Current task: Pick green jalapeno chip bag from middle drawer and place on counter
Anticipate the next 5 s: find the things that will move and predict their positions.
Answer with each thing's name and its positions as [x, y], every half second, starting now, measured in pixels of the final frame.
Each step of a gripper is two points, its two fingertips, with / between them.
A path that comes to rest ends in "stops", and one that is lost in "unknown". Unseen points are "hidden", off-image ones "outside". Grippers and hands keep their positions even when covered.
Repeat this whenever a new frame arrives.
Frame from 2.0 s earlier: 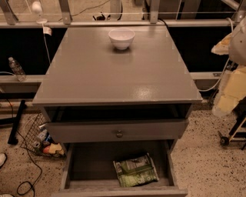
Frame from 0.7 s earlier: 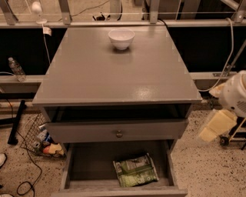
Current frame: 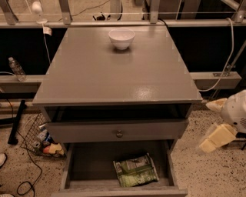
robot gripper with yellow fingers: [206, 105]/[198, 152] [209, 121]/[202, 164] [208, 138]/[203, 178] [199, 146]/[193, 183] [189, 149]/[182, 185] [175, 152]/[168, 187] [163, 154]/[155, 187] [158, 154]/[148, 185] [153, 153]/[143, 182] [149, 153]/[137, 180] [144, 153]/[131, 177]

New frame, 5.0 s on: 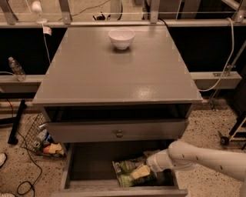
green jalapeno chip bag: [135, 171] [133, 173] [133, 172] [143, 169] [156, 165] [162, 164] [161, 164] [166, 148] [166, 130] [162, 103] [154, 81]
robot gripper with yellow fingers: [144, 153]/[131, 177] [140, 158]/[132, 172] [140, 162]/[135, 168] [149, 159]/[145, 164] [163, 155]/[161, 160] [170, 154]/[168, 159] [170, 153]/[169, 158] [176, 137]/[175, 142] [178, 116]/[177, 122] [172, 87]/[171, 94] [162, 65]/[161, 71]

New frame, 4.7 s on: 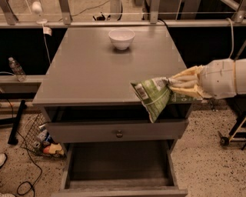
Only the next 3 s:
green jalapeno chip bag: [159, 95] [152, 74] [147, 65] [145, 66] [143, 77] stops
robot gripper with yellow fingers: [169, 80]/[168, 87] [159, 57]/[158, 63] [153, 47]/[152, 54] [151, 43]/[150, 56] [150, 36]/[150, 67] [158, 31]/[157, 72] [166, 26]/[165, 77]

